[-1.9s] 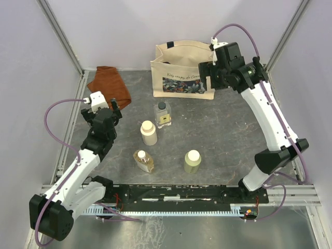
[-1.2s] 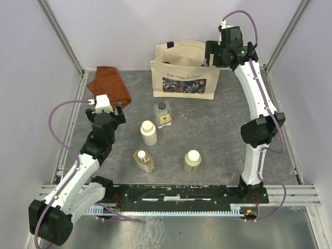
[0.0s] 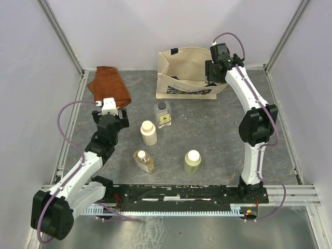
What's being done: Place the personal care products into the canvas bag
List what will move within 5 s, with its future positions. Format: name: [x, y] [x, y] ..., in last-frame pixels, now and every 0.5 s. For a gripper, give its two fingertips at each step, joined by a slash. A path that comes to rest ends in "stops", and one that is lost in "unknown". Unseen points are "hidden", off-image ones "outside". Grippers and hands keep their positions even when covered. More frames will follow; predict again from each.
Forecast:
canvas bag: [190, 74] [188, 73] [188, 75] [198, 91] [213, 106] [216, 111] [217, 113] [218, 113] [217, 112] [214, 110] [212, 110]
robot's left gripper: [105, 116]/[123, 114] [106, 116]/[124, 114] [106, 116]/[125, 114] [109, 116]/[127, 115] [112, 107]/[131, 107] [129, 104]/[147, 107] [170, 80]/[188, 87] [190, 95]/[206, 105] [193, 100]/[193, 100] [184, 94]/[184, 94] [177, 93]/[177, 93]
robot's right gripper: [209, 82]/[221, 82] [190, 77]/[202, 77] [189, 95]/[202, 94] [202, 111]/[216, 109] [215, 130]/[231, 129] [223, 133]/[241, 132] [223, 122]/[243, 120] [206, 149]/[224, 142] [193, 162]/[211, 154] [187, 167]/[205, 157] [183, 169]/[200, 160]

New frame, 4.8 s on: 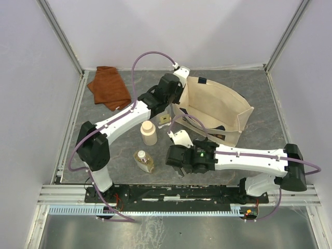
canvas bag: [212, 110] [211, 110] [210, 110] [209, 111] [209, 112] stops
green bottle with cream cap: [192, 162] [192, 162] [192, 163] [196, 156] [201, 144] [203, 105] [199, 109] [196, 113] [194, 115] stops
robot's left gripper: [179, 92]/[179, 92] [176, 93]/[176, 93] [175, 94]/[175, 94] [176, 94]/[176, 94] [175, 95]/[175, 95] [175, 96]/[175, 96] [175, 97]/[175, 97] stops
robot's right gripper: [181, 170]/[199, 160] [189, 165]/[206, 157] [184, 168]/[199, 160] [192, 166]/[207, 159] [203, 139]/[220, 133] [197, 107]/[213, 101] [197, 111]/[212, 108] [189, 114]/[203, 114] [186, 117]/[200, 118] [185, 118]/[202, 119] [196, 104]/[216, 105]

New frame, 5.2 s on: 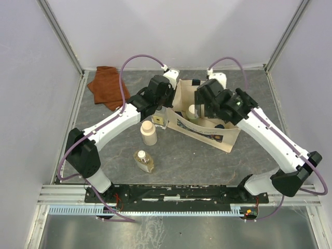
amber bottle with white cap: [144, 161] [144, 161] [144, 161] [144, 161] [144, 161] [142, 160] [141, 158] [140, 157] stops
clear square bottle with black cap: [160, 116] [159, 115] [157, 114] [156, 114] [156, 114] [156, 114] [156, 114] [155, 114] stops
robot's right gripper: [199, 112]/[220, 111] [166, 146]/[185, 135] [152, 161]/[167, 147] [144, 167]/[158, 152] [137, 169]/[150, 154] [139, 165]/[151, 152] [138, 165]/[150, 152] [142, 167]/[155, 153] [140, 163]/[153, 149] [138, 164]/[149, 151] [141, 162]/[149, 152]

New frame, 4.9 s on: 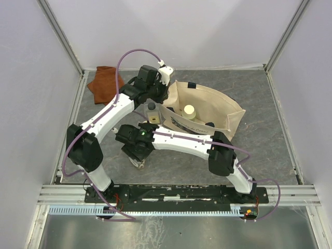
amber bottle with white cap: [138, 157] [143, 158] [166, 162] [176, 164] [177, 164] [176, 164] [174, 163] [178, 164] [187, 145] [192, 110] [197, 115]
robot's right gripper: [140, 162]/[149, 152] [142, 163]/[150, 153] [170, 171]/[179, 162] [183, 171]/[193, 163] [177, 173]/[190, 161] [169, 172]/[184, 159] [170, 166]/[179, 158] [174, 166]/[183, 159] [184, 149]/[195, 142] [189, 103]/[202, 98] [193, 113]/[204, 110]

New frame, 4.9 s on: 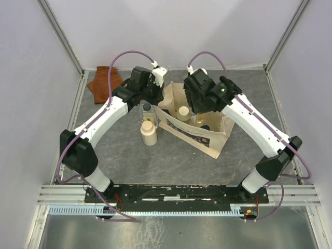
amber bottle with white cap: [198, 115] [195, 118] stops
robot's right gripper: [193, 111]/[205, 108] [189, 113]/[200, 112] [187, 115]/[198, 114] [186, 121]/[197, 120] [180, 118]/[197, 117] [184, 109]/[204, 106] [170, 132]/[189, 122] [157, 144]/[173, 132] [150, 148]/[165, 136] [147, 148]/[161, 136] [147, 140]/[162, 129]

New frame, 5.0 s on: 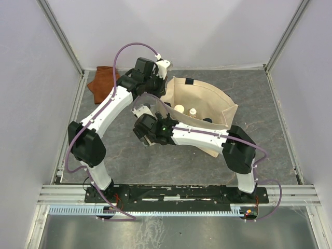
cream bottle: [149, 133] [149, 133] [148, 134] [152, 141] [162, 159] [183, 153] hidden [204, 97] [205, 106] [209, 113] [212, 119]
robot's right gripper: [147, 139]/[161, 129] [144, 141]/[157, 130] [141, 137]/[155, 127] [142, 137]/[153, 129] [155, 159]/[166, 149] [173, 154]/[188, 145] [191, 113]/[209, 107] [195, 92]/[211, 88] [197, 101]/[213, 97] [205, 108]/[221, 105] [206, 120]/[221, 118]

